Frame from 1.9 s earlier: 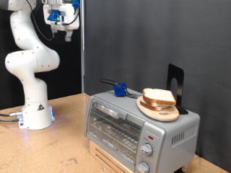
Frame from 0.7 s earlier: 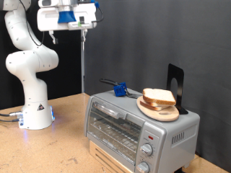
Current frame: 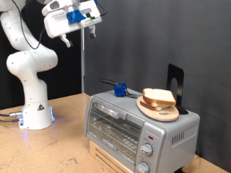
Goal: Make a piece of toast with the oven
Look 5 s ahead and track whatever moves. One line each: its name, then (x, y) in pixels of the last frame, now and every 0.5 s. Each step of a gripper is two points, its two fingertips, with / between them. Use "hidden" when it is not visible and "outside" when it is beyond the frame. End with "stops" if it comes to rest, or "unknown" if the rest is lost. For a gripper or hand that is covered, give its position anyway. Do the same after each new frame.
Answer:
glass toaster oven door: (113, 130) (113, 130) (113, 130) (113, 130) (113, 130) (113, 130) (112, 130) (108, 132) (102, 138) (96, 147) (93, 155)
gripper: (72, 46)/(91, 39) (76, 50)/(95, 41) (78, 72)/(95, 61) (83, 87)/(101, 77) (85, 90)/(102, 79) (87, 105)/(104, 95) (84, 114)/(102, 104) (72, 115)/(91, 107) (54, 125)/(76, 118) (46, 141)/(71, 135) (39, 155)/(65, 149)

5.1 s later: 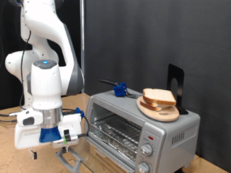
glass toaster oven door: (92, 156) (91, 162) stops
gripper: (37, 157)/(63, 152) (37, 171)/(62, 166) (46, 172)/(70, 166) (49, 158)/(71, 147) (56, 147)/(77, 134) (68, 123)/(84, 106) (71, 109)/(86, 92) (89, 87)/(98, 73) (94, 76)/(100, 68) (109, 69)/(110, 61) (115, 60)/(119, 56)

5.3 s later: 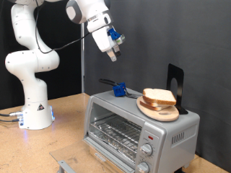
gripper: (115, 60)/(119, 56) (115, 55)/(122, 52) (106, 54)/(114, 51) (105, 60)/(112, 54) (106, 66)/(114, 61) (111, 73)/(118, 69) (114, 80)/(120, 75) (116, 85)/(121, 80) (116, 89)/(121, 84) (118, 91)/(122, 86) (118, 93)/(123, 88)

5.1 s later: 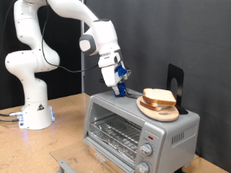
spatula with blue grip block: (123, 90) (124, 89) (125, 88) (127, 74) (125, 74) (110, 69) (102, 70) (99, 72) (96, 78) (95, 81) (99, 83)
gripper: (118, 93)/(123, 88) (120, 92)/(122, 89) (121, 91)/(123, 88) (124, 78)/(126, 75) (121, 77)/(123, 74) (106, 73)/(109, 70) (96, 73)/(100, 70) (94, 74)/(99, 71) (87, 80)/(93, 77) (88, 83)/(93, 79) (92, 85)/(97, 81)

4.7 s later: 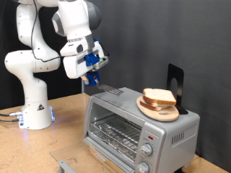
spatula with blue grip block: (95, 81) (102, 85) (109, 87) (112, 88) (114, 87) (115, 86) (117, 86) (120, 86) (122, 86) (125, 86) (130, 88)
gripper: (89, 83)/(95, 79) (95, 87)/(100, 83) (103, 90)/(108, 85) (106, 91)/(112, 86) (108, 90)/(113, 86) (109, 89)/(114, 84) (111, 88)/(116, 84) (113, 89)/(118, 85) (116, 89)/(121, 84) (119, 88)/(123, 84) (124, 91)/(129, 86)

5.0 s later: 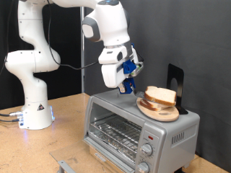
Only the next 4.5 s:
spatula with blue grip block: (130, 88) (137, 88) (140, 87) (139, 85) (136, 80) (130, 77) (123, 77) (105, 73) (99, 75) (87, 76)
slice of white bread: (161, 96) (162, 96) (162, 96) (161, 93) (159, 88) (153, 84) (146, 83) (127, 79) (122, 80) (110, 81)
gripper: (124, 91)/(129, 86) (132, 90)/(136, 85) (134, 89)/(138, 84) (134, 88)/(138, 83) (131, 83)/(135, 78) (125, 79)/(130, 75) (119, 80)/(122, 76) (100, 77)/(104, 72) (93, 79)/(97, 74) (78, 81)/(83, 76)

